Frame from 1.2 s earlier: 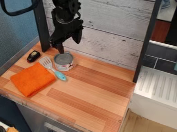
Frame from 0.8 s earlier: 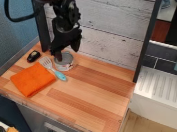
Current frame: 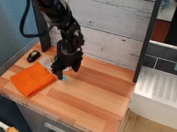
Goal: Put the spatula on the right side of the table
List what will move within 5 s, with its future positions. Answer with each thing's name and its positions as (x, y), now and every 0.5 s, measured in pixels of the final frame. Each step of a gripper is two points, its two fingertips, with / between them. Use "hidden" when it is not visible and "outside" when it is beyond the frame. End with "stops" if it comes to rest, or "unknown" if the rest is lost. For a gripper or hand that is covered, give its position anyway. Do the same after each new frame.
white spatula with turquoise handle: (53, 68) (53, 68) (51, 68) (47, 68) (45, 63) (65, 61) (88, 72) (96, 91) (98, 102) stops
orange folded cloth: (33, 79) (33, 79) (33, 79) (30, 81) (26, 82) stops
black robot gripper: (60, 79)/(76, 72) (58, 82)/(73, 74) (57, 80)/(67, 75) (54, 79)/(60, 75) (52, 75)/(59, 71) (70, 74)/(78, 70) (88, 85)/(97, 83) (90, 105)/(100, 105) (89, 115)/(102, 118) (86, 112)/(105, 116) (85, 105)/(109, 109)

